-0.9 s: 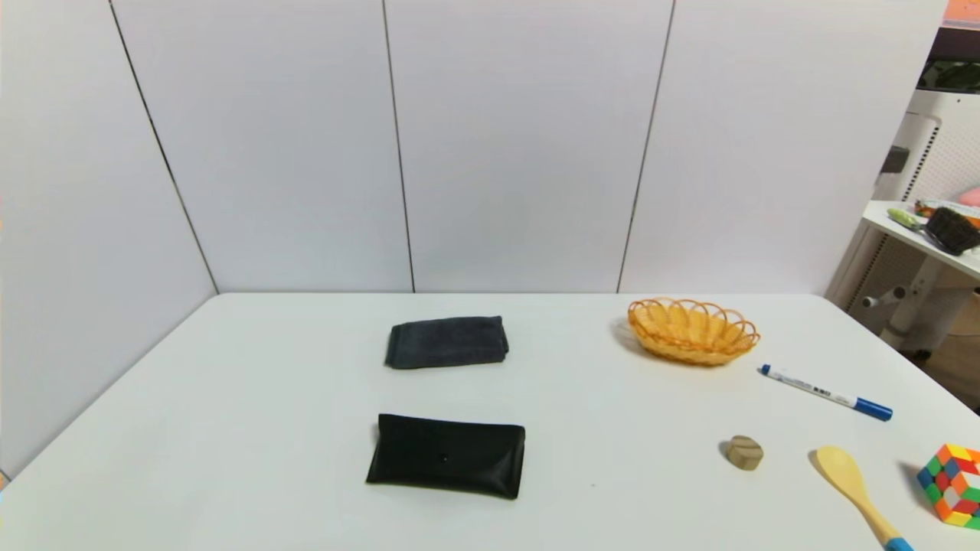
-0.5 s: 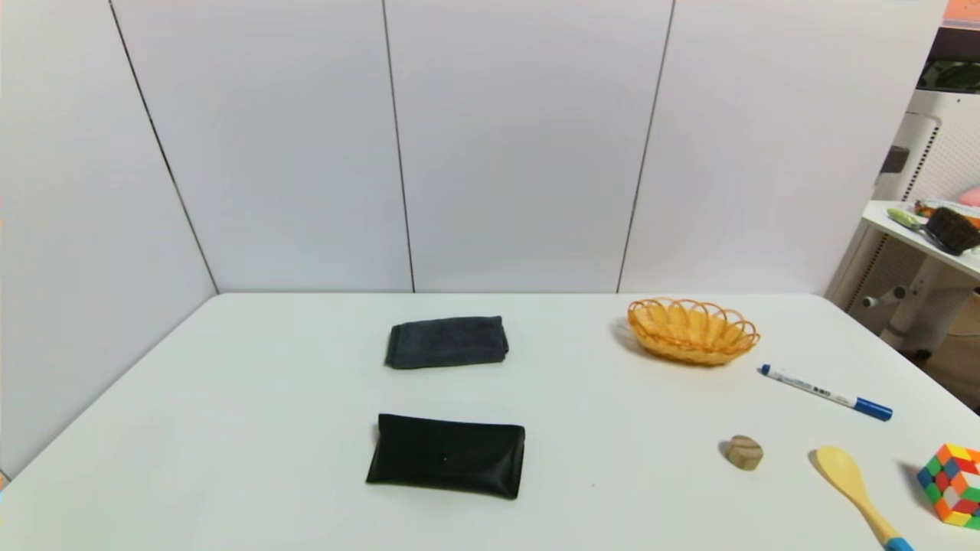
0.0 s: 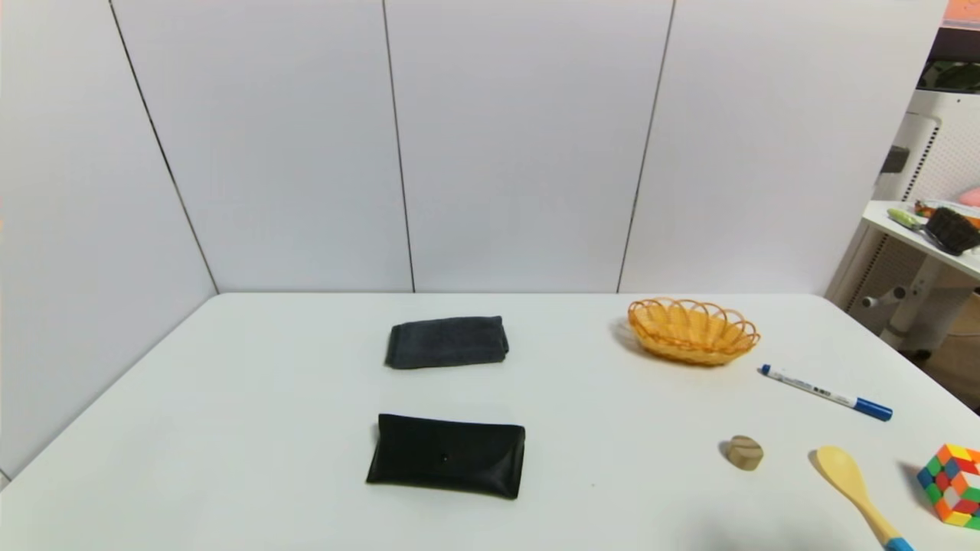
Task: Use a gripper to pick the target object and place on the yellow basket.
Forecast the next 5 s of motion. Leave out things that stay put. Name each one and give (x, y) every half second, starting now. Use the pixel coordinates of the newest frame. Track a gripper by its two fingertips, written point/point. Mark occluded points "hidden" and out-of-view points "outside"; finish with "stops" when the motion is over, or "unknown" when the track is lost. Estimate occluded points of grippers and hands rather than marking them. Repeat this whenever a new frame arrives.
small round wooden block: (744, 451) (744, 451) (744, 451) (744, 451) (744, 451) (744, 451) (744, 451) (738, 429) (712, 360) (687, 322) (678, 337)
black robot gripper: outside (861, 500)/(865, 494) (742, 444)/(748, 438) (721, 453)/(743, 441) (716, 473)/(756, 454) (711, 475)/(762, 452) (720, 469)/(760, 449) (725, 440)/(750, 427) (700, 367)/(724, 359) (674, 324)/(705, 318) (692, 353)/(729, 347)

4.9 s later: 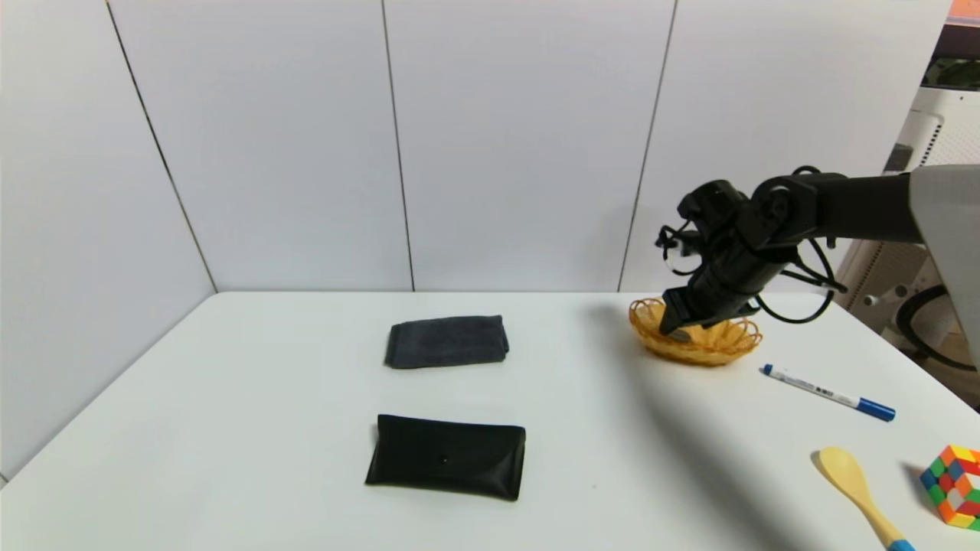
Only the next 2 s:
black robot gripper: (663, 332)/(706, 326) (769, 410)/(793, 403) (875, 487)/(881, 481) outside outside

